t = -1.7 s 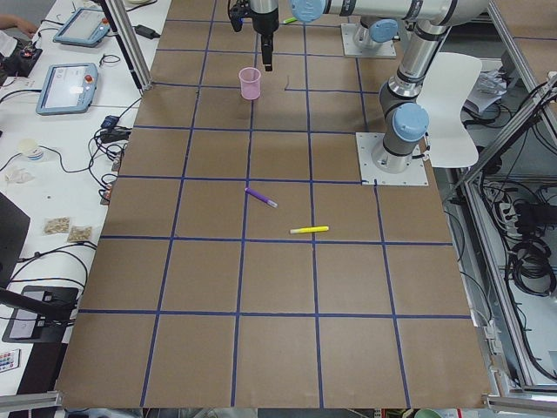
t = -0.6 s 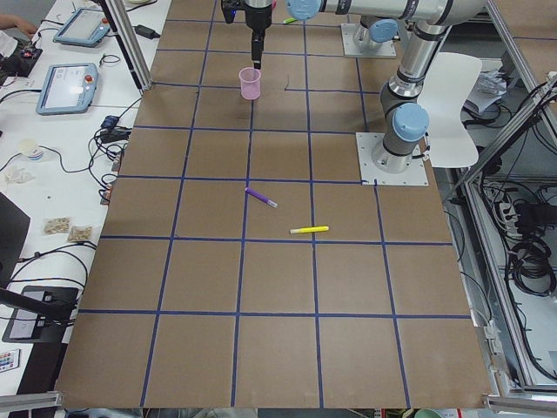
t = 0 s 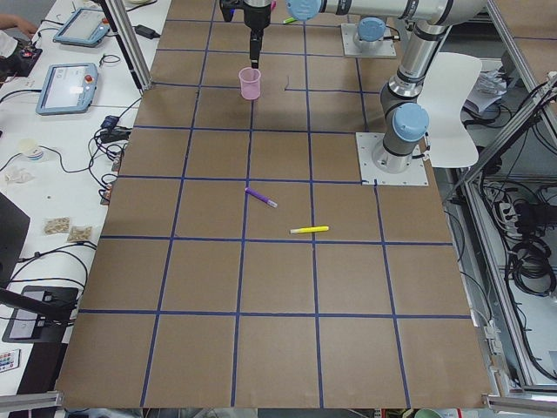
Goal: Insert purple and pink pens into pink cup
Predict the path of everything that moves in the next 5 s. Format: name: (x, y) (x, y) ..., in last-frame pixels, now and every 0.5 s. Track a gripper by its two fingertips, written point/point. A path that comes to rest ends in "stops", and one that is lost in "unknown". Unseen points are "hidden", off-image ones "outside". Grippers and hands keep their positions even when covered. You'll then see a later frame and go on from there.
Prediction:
robot's left gripper: (255, 69)/(258, 52) (255, 69)/(258, 53) (256, 73)/(258, 56) (252, 95)/(256, 78) (253, 138)/(258, 118) (246, 170)/(256, 150) (245, 186)/(257, 167) (245, 194)/(258, 176) (245, 196)/(259, 178) stops
robot's right gripper: outside outside outside outside outside (282, 2)/outside (281, 4)/(271, 2) (279, 5)/(273, 4) (277, 2)/(275, 2) outside outside

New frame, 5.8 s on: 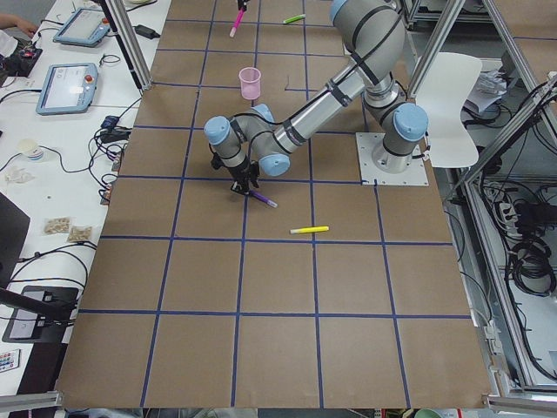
purple pen: (261, 197) (258, 190) (251, 176) (246, 151) (242, 123) (238, 95) (233, 68) (235, 62) (242, 69) (247, 76) (248, 81)
pink pen: (237, 22) (245, 39) (251, 55) (252, 63) (251, 70) (251, 77) stops
robot's left gripper: (251, 196)/(257, 187) (251, 193)/(253, 190) (242, 177)/(244, 174) (232, 148)/(235, 146) (228, 127)/(231, 124) (226, 88)/(228, 85) (221, 58)/(222, 55) (220, 56)/(221, 52) (227, 61)/(228, 57) (236, 67)/(237, 64) (235, 73)/(238, 61)
robot's right gripper: (245, 13)/(242, 11) (253, 27)/(250, 26) (259, 45)/(255, 44) (259, 51)/(256, 49) (256, 51)/(243, 44) (246, 15)/(234, 3) outside stops

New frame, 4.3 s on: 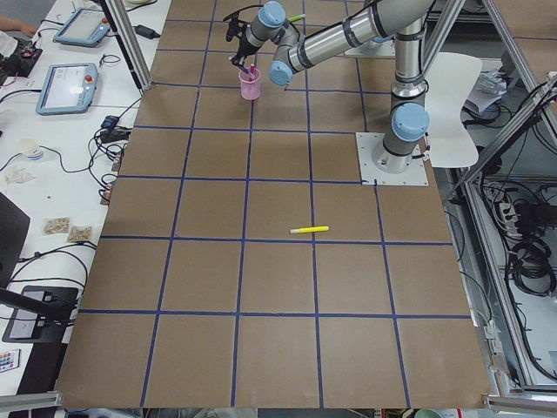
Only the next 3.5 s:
robot's left gripper: (233, 64)/(234, 61) (237, 70)/(239, 65) (230, 73)/(235, 54) (230, 72)/(233, 51) (254, 75)/(255, 56) (260, 70)/(260, 52) (260, 73)/(262, 56) (259, 74)/(261, 57)

